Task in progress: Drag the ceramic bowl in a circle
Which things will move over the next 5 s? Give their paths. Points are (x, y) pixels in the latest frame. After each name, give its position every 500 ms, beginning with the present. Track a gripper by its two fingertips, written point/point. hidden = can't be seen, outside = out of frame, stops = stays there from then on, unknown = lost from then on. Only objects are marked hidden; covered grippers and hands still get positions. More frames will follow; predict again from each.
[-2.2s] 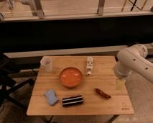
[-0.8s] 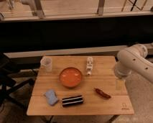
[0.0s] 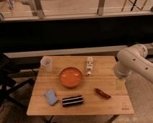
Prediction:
robot's right gripper: (118, 89)/(113, 72) (110, 87)/(104, 70) (109, 86)/(102, 69) (104, 85)/(95, 70) (100, 85)/(91, 71) (99, 85)/(88, 71) (96, 85)/(85, 71) (94, 84)/(82, 72) (93, 84)/(81, 72) (92, 84)/(79, 73) (91, 84)/(78, 74)

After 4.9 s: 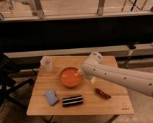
robot's right gripper: (92, 84)/(79, 73) (91, 84)/(78, 74) (90, 85)/(77, 75) (90, 85)/(77, 76) (90, 86)/(77, 77) (90, 86)/(77, 77) (89, 86)/(76, 78) (90, 86)/(76, 78) (89, 86)/(76, 79) (90, 86)/(76, 79) (89, 85)/(78, 80)

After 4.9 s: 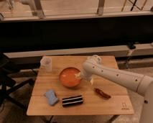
orange ceramic bowl: (71, 78) (71, 78) (71, 78) (74, 78) (74, 79) (75, 79) (73, 78) (79, 78) (78, 78) (76, 78) (80, 77)
robot's right gripper: (90, 86)/(77, 79) (90, 86)/(77, 79) (88, 85)/(80, 81) (87, 84)/(82, 82) (83, 82)/(82, 82) (87, 83)/(86, 82) (85, 82)/(84, 82) (90, 82)/(89, 82) (90, 83)/(89, 82) (87, 82)/(86, 82) (92, 82)/(91, 82)

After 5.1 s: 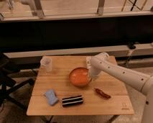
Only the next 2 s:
orange ceramic bowl: (80, 77) (78, 77) (80, 77) (80, 76) (77, 77)
robot's right gripper: (91, 82)/(90, 82) (87, 82)/(86, 81) (90, 82)/(89, 81) (92, 82)/(91, 81) (87, 83)/(86, 83)

